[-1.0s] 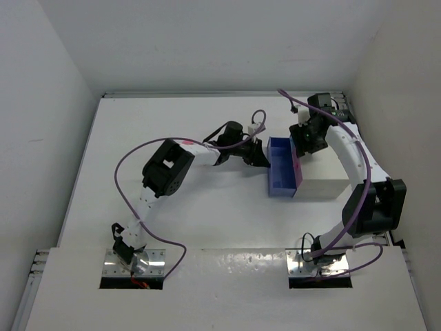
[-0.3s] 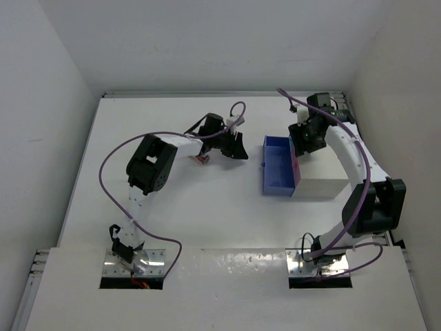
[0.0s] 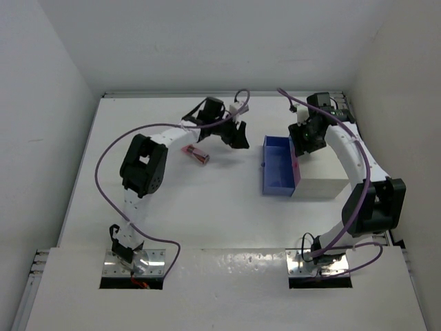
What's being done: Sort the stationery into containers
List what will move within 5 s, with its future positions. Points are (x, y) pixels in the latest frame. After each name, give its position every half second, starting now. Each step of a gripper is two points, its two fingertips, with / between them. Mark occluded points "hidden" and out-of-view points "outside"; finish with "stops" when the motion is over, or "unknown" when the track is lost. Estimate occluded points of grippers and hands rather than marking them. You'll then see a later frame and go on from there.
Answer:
clear pen tube with pink cap: (196, 152) (196, 152) (196, 152) (196, 152) (195, 153) (210, 150) (246, 143) (271, 145) (274, 158) stops
robot's left gripper: (242, 140)/(248, 146) (177, 120)/(188, 121) (146, 119)/(162, 117) (122, 135)/(139, 130) (111, 139)/(128, 133) (112, 138)/(128, 133) (127, 138)/(141, 133) (135, 133)/(149, 129) (145, 133)/(159, 130) (180, 134)/(186, 134) (232, 153)/(233, 153)
robot's right gripper: (298, 154)/(309, 150) (282, 129)/(294, 124) (212, 140)/(223, 132) (185, 156)/(198, 145) (187, 154)/(196, 146) (202, 155)/(208, 149) (240, 136)/(250, 133) (275, 142)/(286, 142) (272, 149)/(287, 149) (268, 138)/(273, 137) (310, 139)/(310, 139)

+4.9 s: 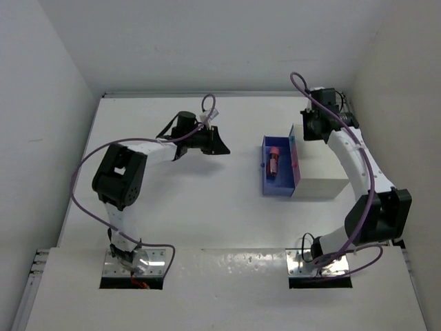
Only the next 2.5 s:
blue drawer: (279, 166) (279, 166) (285, 167) (297, 168) (301, 169) (301, 169)
robot's left gripper: (228, 151)/(230, 152) (251, 158)/(251, 158) (265, 166)/(265, 167) (279, 169)/(280, 169) (285, 165)/(287, 165) (250, 142)/(260, 144)
robot's right gripper: (309, 135)/(310, 135) (303, 150)/(303, 150) (301, 152)/(301, 152) (298, 155)/(298, 155) (297, 156)/(298, 156) (302, 146)/(319, 147)

